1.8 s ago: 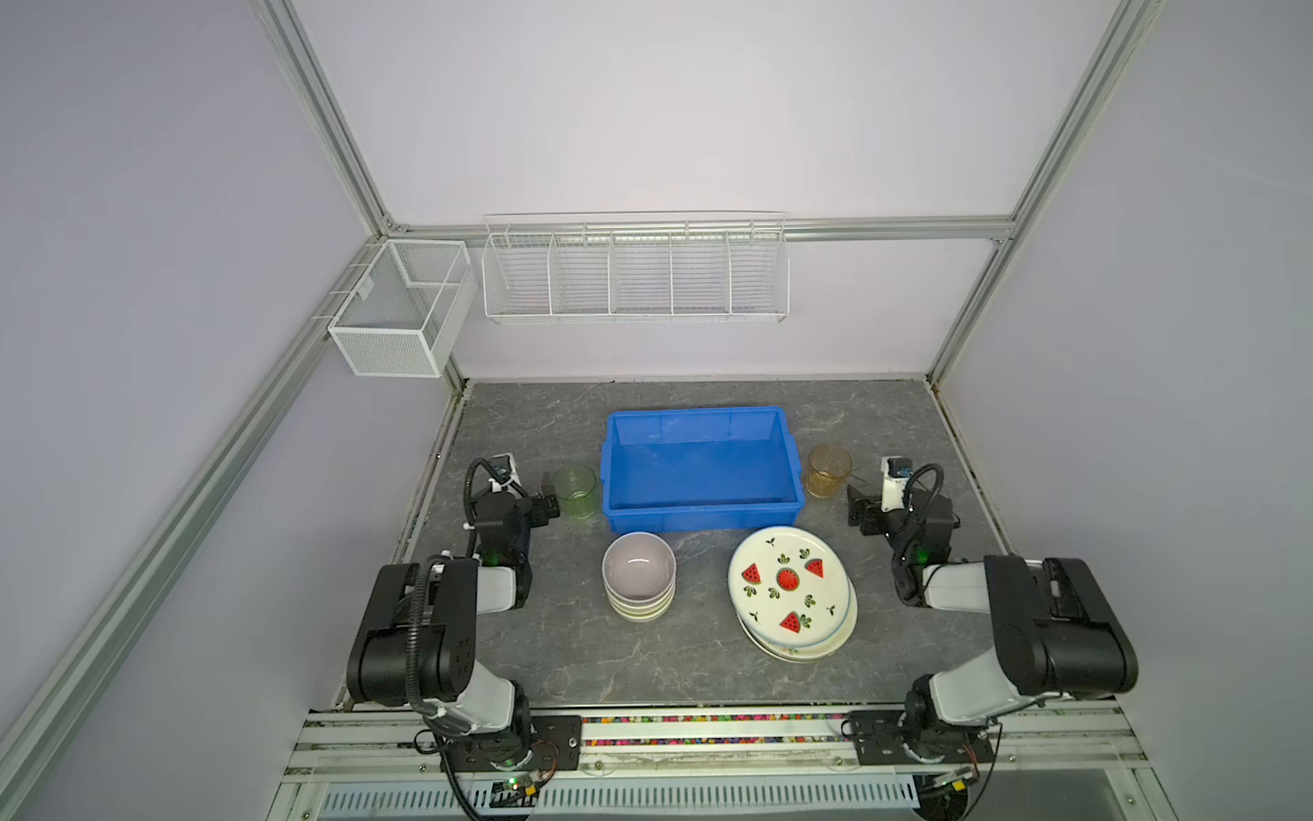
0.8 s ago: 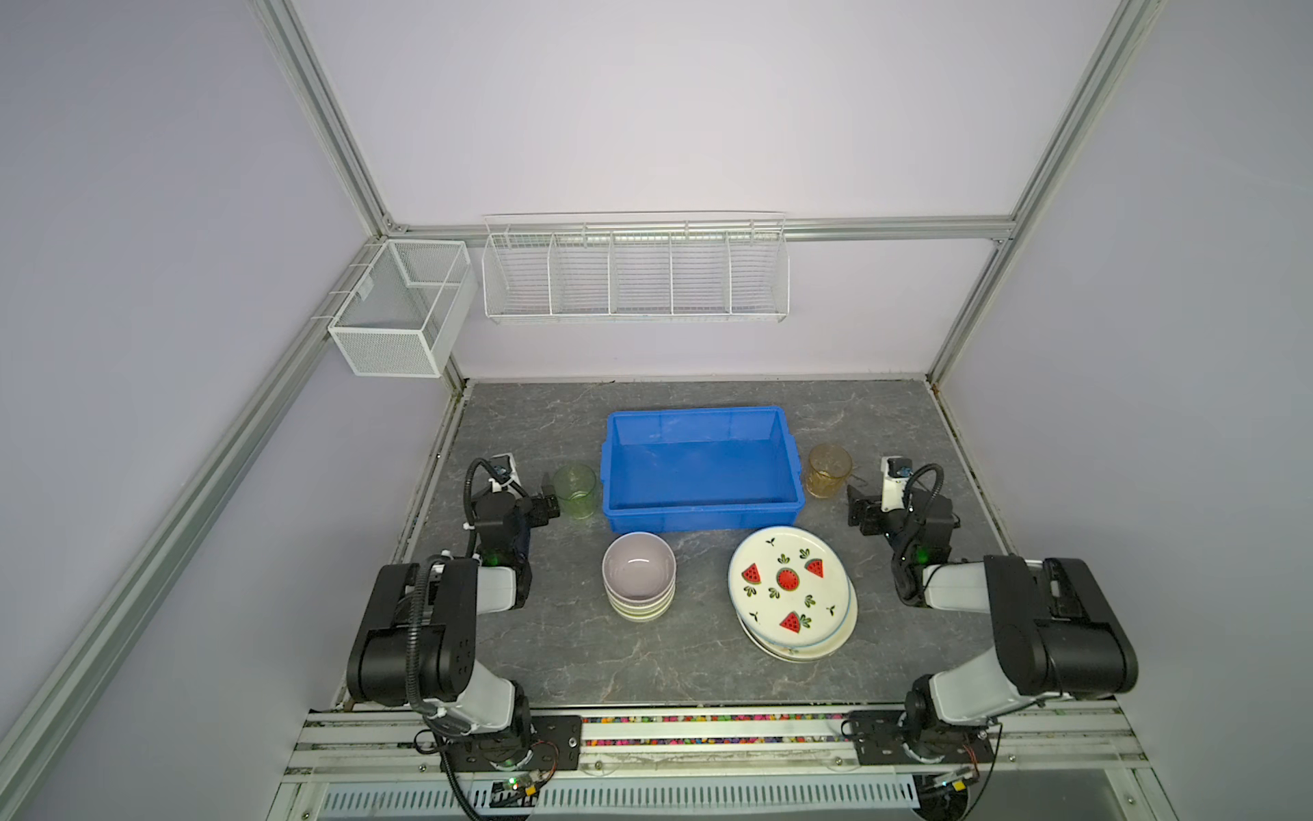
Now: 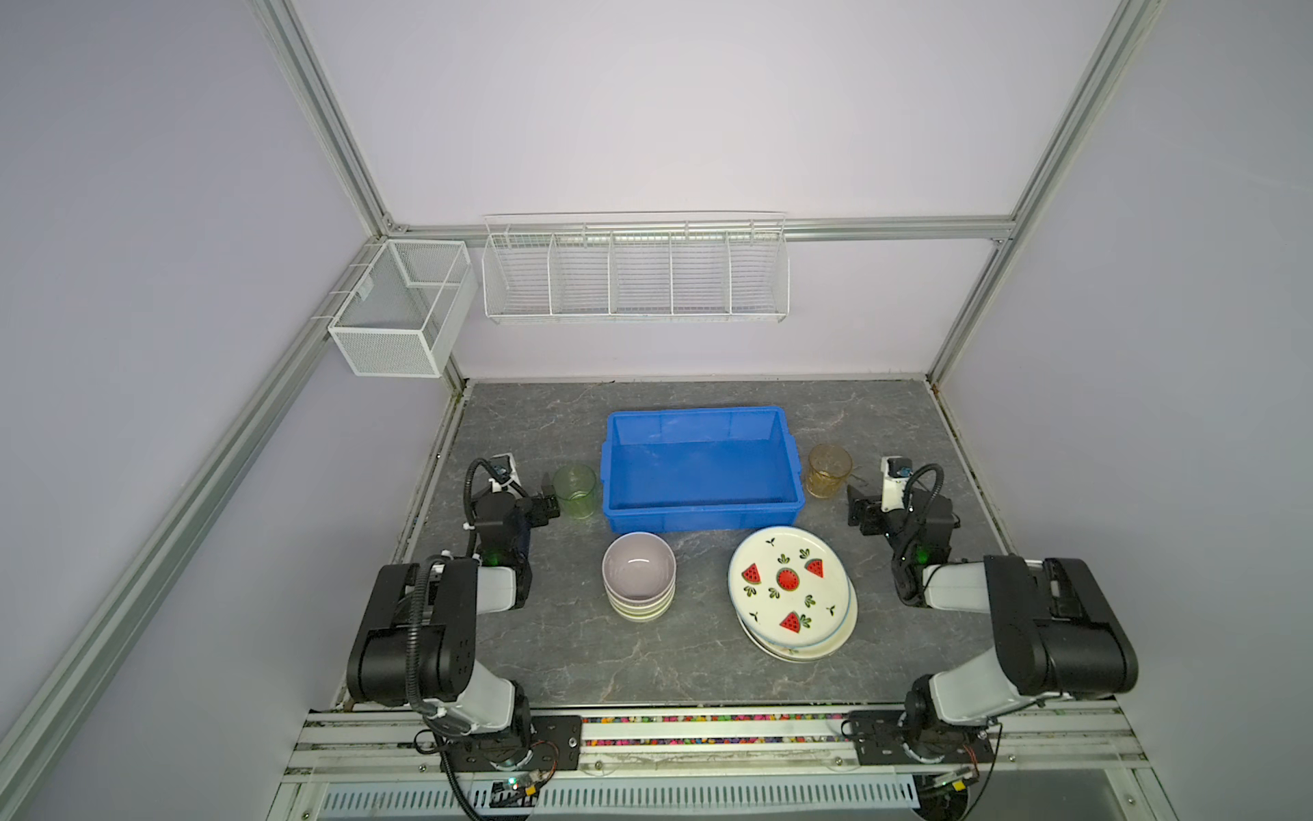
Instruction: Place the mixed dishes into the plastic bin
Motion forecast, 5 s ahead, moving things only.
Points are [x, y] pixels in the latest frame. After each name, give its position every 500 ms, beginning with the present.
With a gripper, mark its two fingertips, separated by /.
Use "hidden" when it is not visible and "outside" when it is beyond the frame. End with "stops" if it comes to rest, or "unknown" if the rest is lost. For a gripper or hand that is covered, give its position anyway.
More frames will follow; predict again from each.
robot's left gripper: [496, 486]/[547, 478] [456, 467]/[513, 450] [430, 469]/[485, 437] [478, 459]/[530, 436] [625, 437]/[675, 435] [718, 479]/[765, 472] [727, 540]/[778, 534] [723, 551]/[773, 544] [723, 564]/[772, 558] [737, 569]/[785, 562] [737, 572]/[786, 565]
robot's right gripper: [848, 487]/[891, 485] [854, 477]/[898, 475] [872, 457]/[920, 455] [863, 476]/[905, 482] [841, 511]/[879, 522] [835, 544]/[877, 562] [848, 559]/[892, 578] [841, 566]/[882, 586] [830, 565]/[869, 586] stops

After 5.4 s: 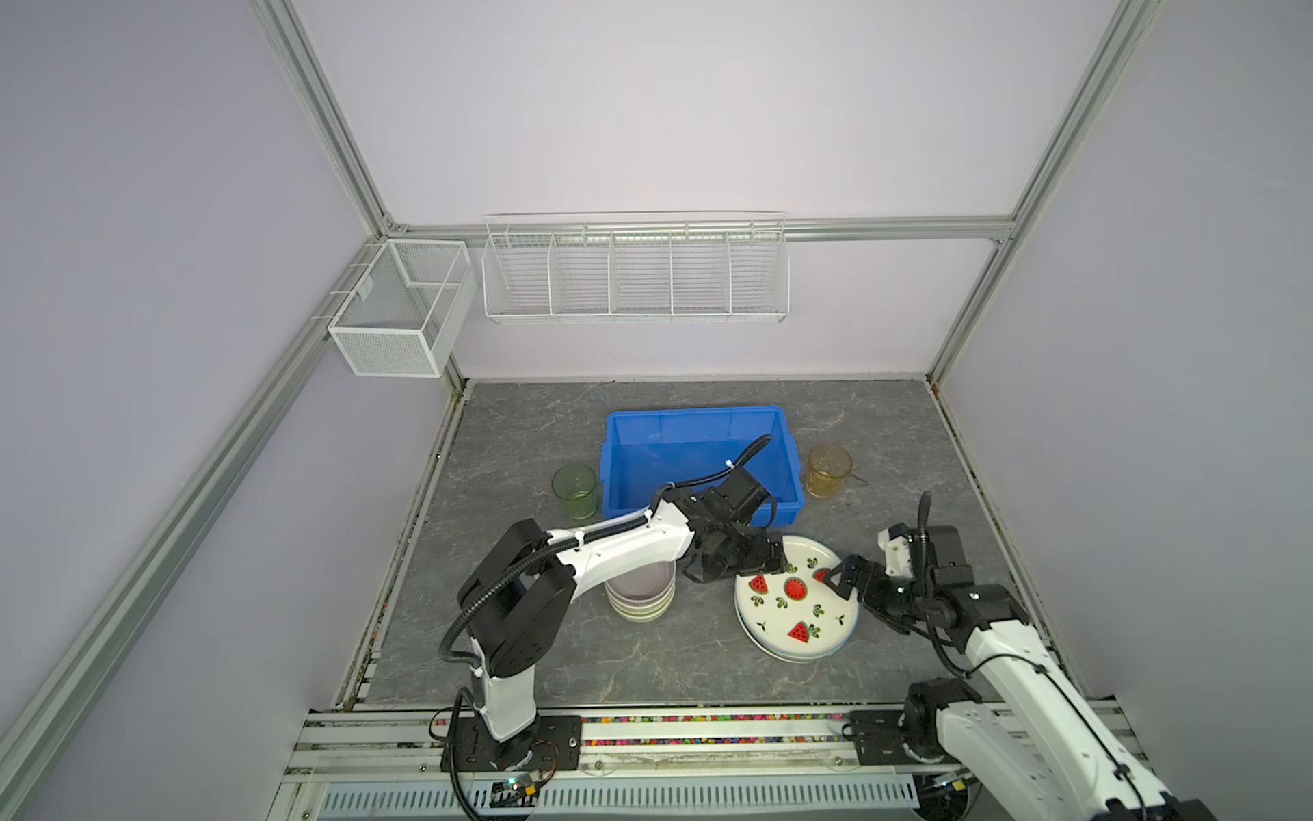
robot's left gripper: [738, 575]/[787, 569] [742, 574]/[791, 568] [732, 574]/[781, 570] [733, 575]/[782, 571] [732, 578]/[779, 574] [718, 574]/[768, 572] [728, 579]/[774, 576] [729, 582]/[764, 579] [733, 576]/[760, 572] [740, 570]/[757, 567] [747, 563]/[766, 559]

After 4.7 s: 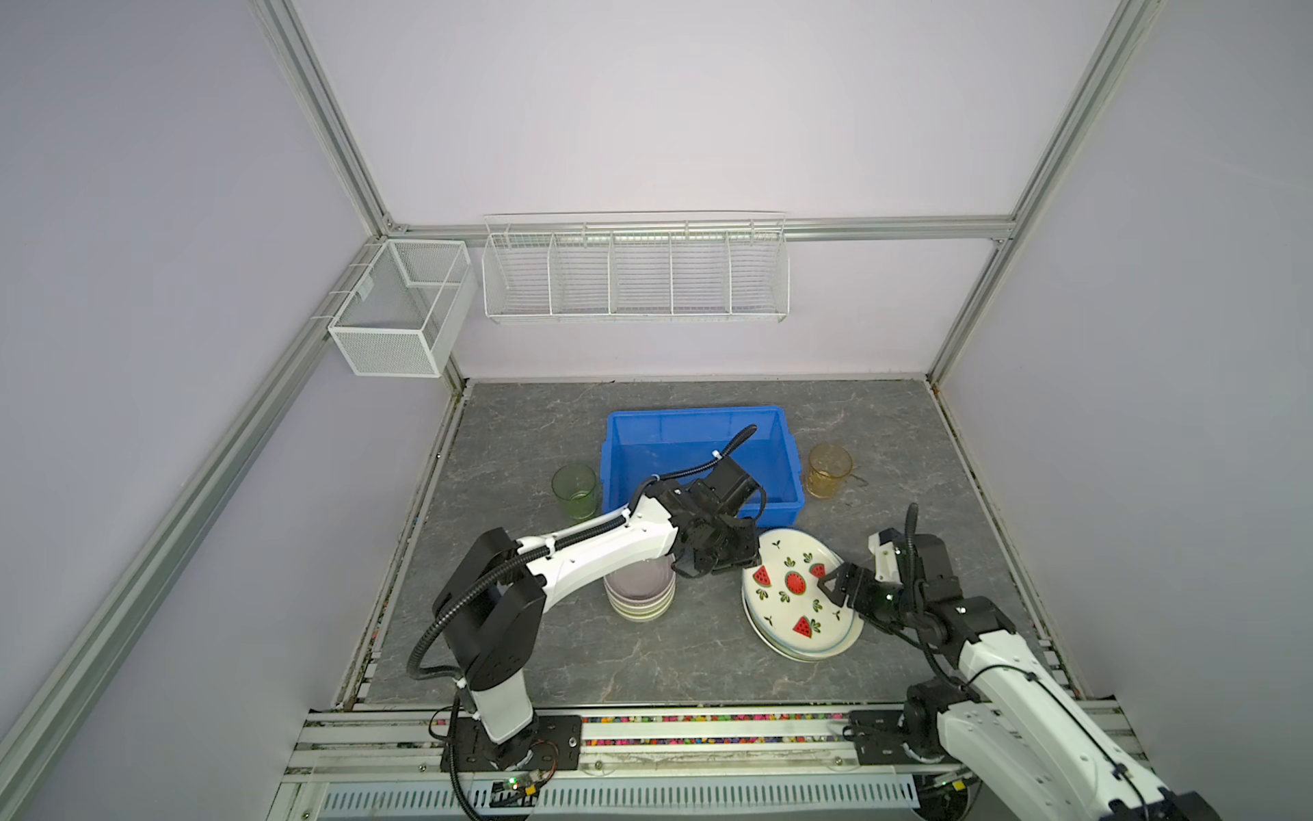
white plate with watermelon pattern: [800, 589] [801, 589] [797, 591] [795, 589] [792, 586] [792, 585] [793, 586] [799, 588] [799, 588] [795, 575] [780, 539]
robot's left gripper: [745, 567]/[762, 563] [745, 565]/[764, 561] [741, 571]/[760, 567] [740, 569]/[758, 564] [758, 570]/[776, 564] [763, 568]/[780, 563] [761, 567]/[776, 563] [760, 568]/[769, 566] [758, 569]/[763, 568] [752, 555]/[757, 554] [741, 522]/[745, 520]
robot's right gripper: [818, 584]/[850, 603] [819, 584]/[851, 603] [818, 584]/[850, 603] [815, 585]/[848, 603] [806, 590]/[838, 607] [806, 594]/[838, 611] [806, 592]/[838, 608] [806, 591]/[838, 608] [807, 590]/[839, 607] [812, 574]/[849, 590] [818, 557]/[856, 571]

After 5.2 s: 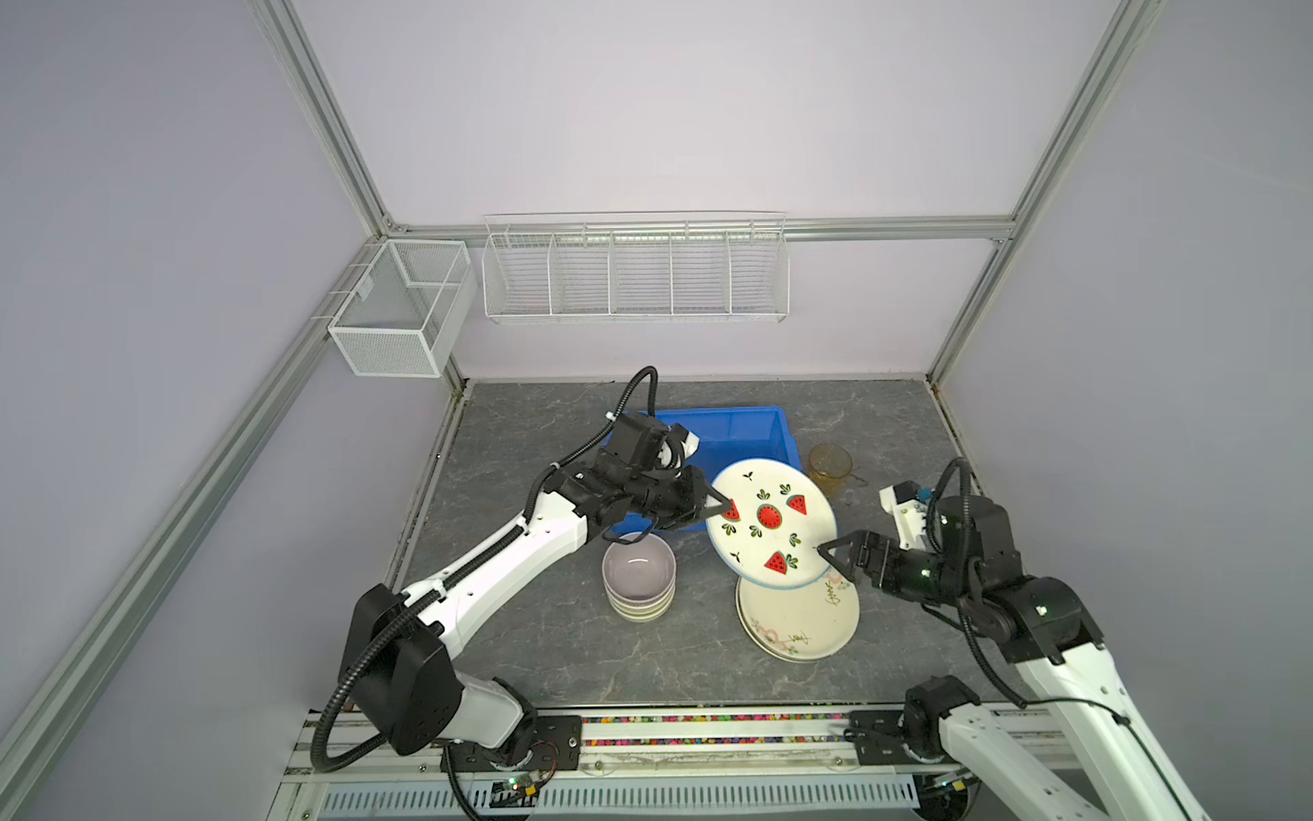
white plate with watermelon pattern: [771, 523] [759, 515] [765, 509] [767, 505] [767, 503] [767, 492] [739, 443] [697, 440] [683, 453] [669, 466] [665, 466]
robot's left gripper: [725, 508]/[729, 506] [713, 501]/[716, 499] [718, 496]/[720, 494] [720, 493]/[722, 491] [720, 494]/[722, 492] [705, 495]/[721, 485] [635, 451]/[667, 433] [601, 453]/[637, 436] [601, 454]/[637, 438] [597, 444]/[634, 431] [590, 441]/[625, 425]
robot's right gripper: [820, 549]/[857, 563] [802, 518]/[820, 531] [798, 506]/[808, 518] [798, 502]/[805, 511] [803, 503]/[805, 506] [804, 495]/[807, 498] [772, 437]/[775, 440] [725, 436]/[728, 439] [708, 439]/[712, 442] [695, 456]/[699, 459] [689, 456]/[692, 459]

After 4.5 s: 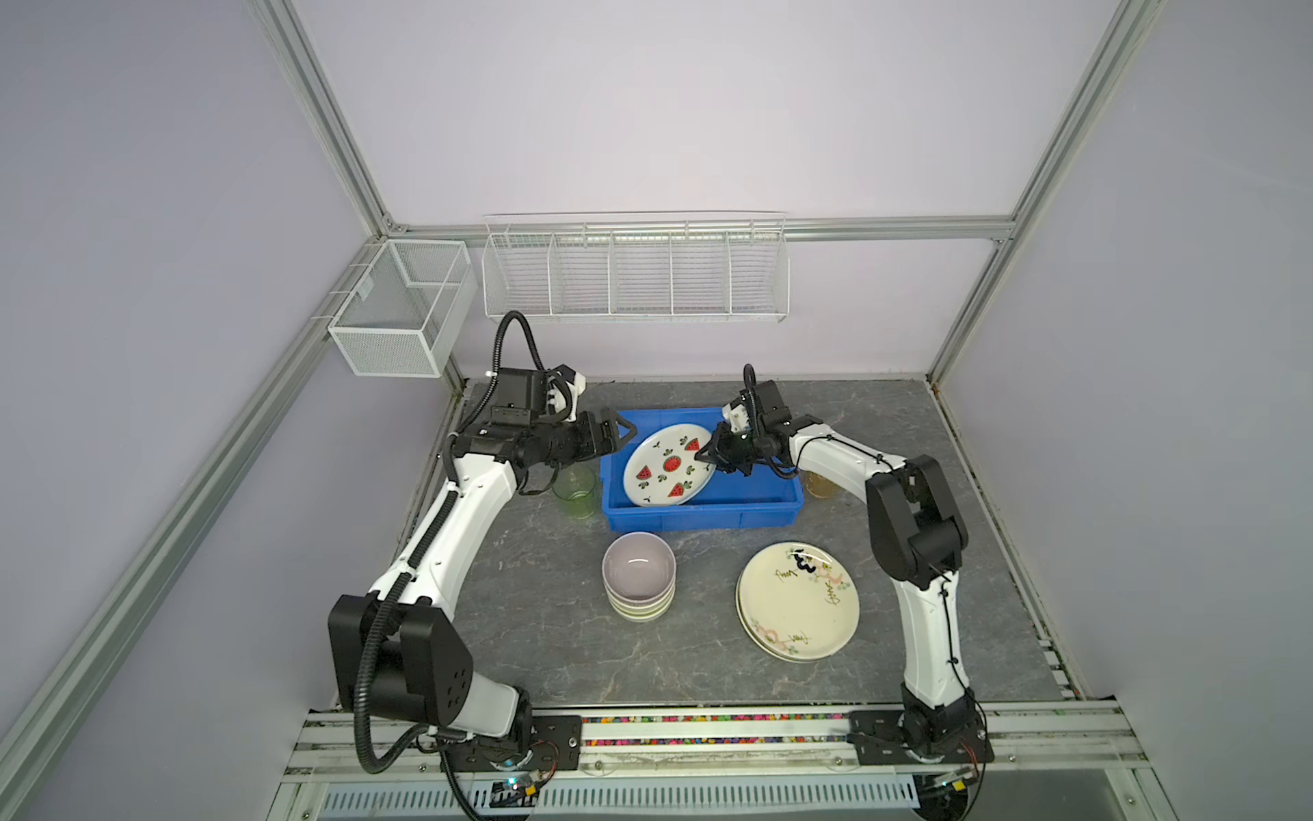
robot's left gripper: [597, 444]/[634, 431] [590, 441]/[625, 425] [590, 445]/[625, 429] [591, 445]/[626, 430] [590, 445]/[625, 429] [599, 454]/[642, 440] [662, 481]/[708, 473] [711, 512]/[759, 507] [725, 554]/[773, 549] [730, 565]/[779, 561] [736, 568]/[784, 564]
robot's right gripper: [695, 456]/[699, 459] [689, 456]/[692, 459] [688, 460]/[692, 463] [694, 470]/[706, 479] [700, 465]/[719, 476] [708, 435]/[741, 446] [766, 493]/[806, 500] [811, 570]/[851, 584] [827, 595]/[863, 619] stops

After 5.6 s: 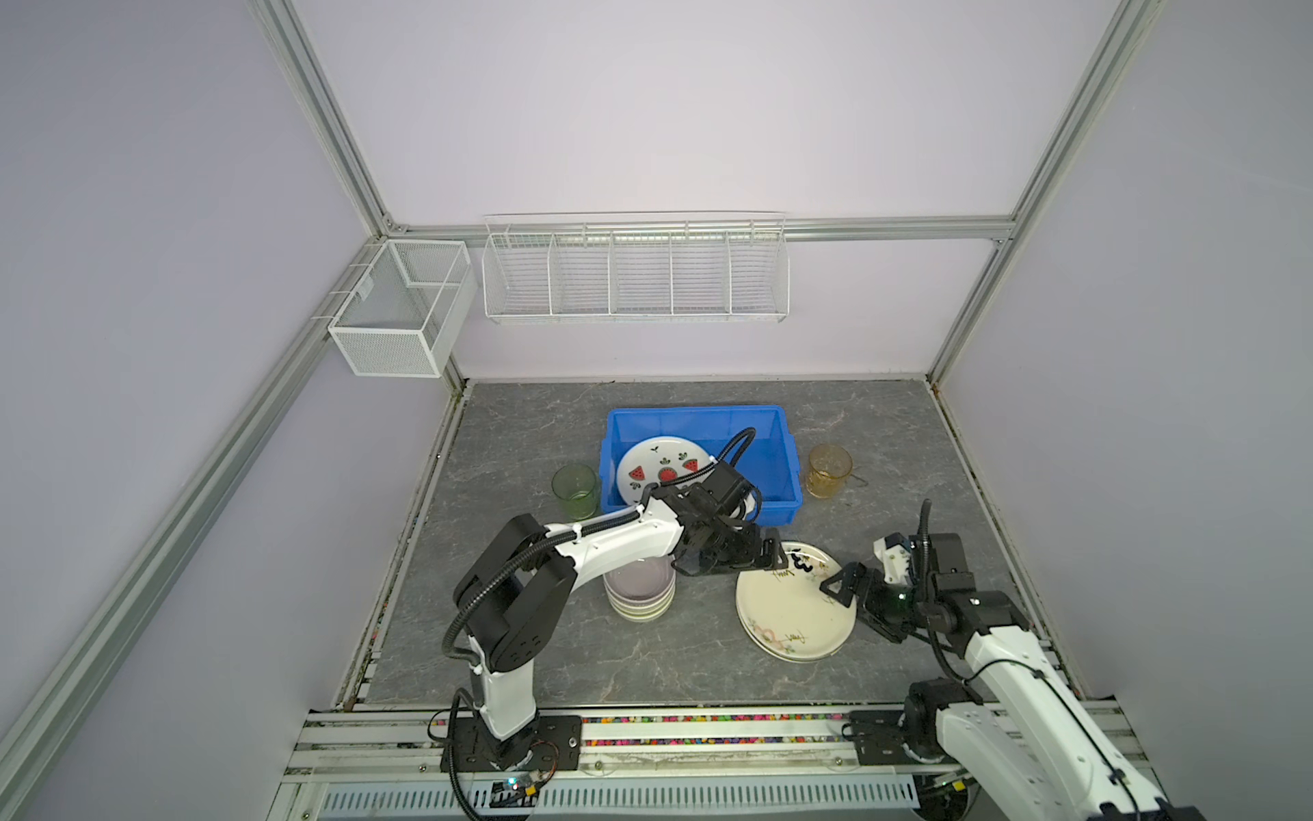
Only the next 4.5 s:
robot's left gripper: [738, 571]/[786, 566] [740, 571]/[787, 567] [735, 570]/[783, 567] [730, 569]/[779, 567] [735, 572]/[778, 569] [736, 572]/[766, 570] [738, 571]/[754, 570] [744, 562]/[751, 561] [758, 549]/[759, 549] [762, 550]/[764, 550]

